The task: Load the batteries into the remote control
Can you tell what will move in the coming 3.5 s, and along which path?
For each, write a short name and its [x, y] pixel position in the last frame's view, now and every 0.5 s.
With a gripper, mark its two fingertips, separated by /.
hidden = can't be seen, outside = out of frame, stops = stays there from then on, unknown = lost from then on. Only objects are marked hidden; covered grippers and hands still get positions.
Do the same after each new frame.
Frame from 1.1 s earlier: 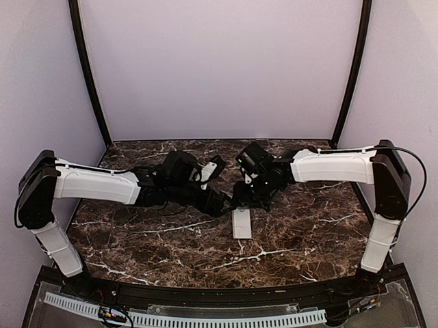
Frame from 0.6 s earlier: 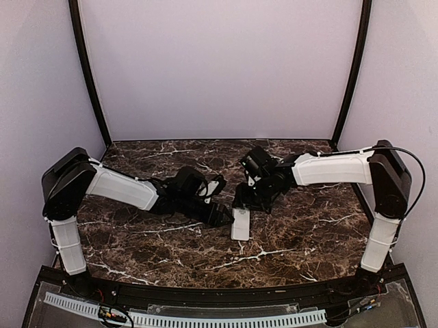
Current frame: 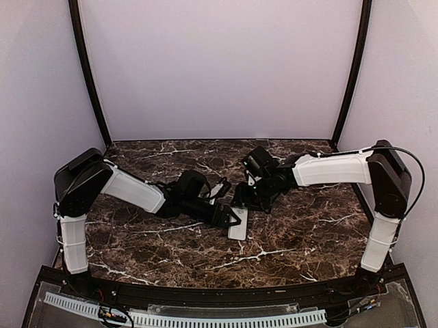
white remote control: [238, 223] [236, 223] [232, 212] [218, 203] hidden hidden [202, 210] [202, 210]
robot's left gripper: [230, 221]/[240, 222] [237, 219]/[240, 219] [237, 217]/[240, 217] [221, 200]/[225, 202] [203, 204]/[206, 211] [205, 201]/[212, 222] [209, 196]/[225, 215] [121, 161]/[147, 160]
robot's right gripper: [232, 205]/[246, 208] [230, 205]/[244, 208] [232, 202]/[245, 206] [252, 180]/[269, 186] [258, 186]/[276, 191] [262, 185]/[280, 191] [278, 183]/[300, 190] [307, 181]/[328, 190]

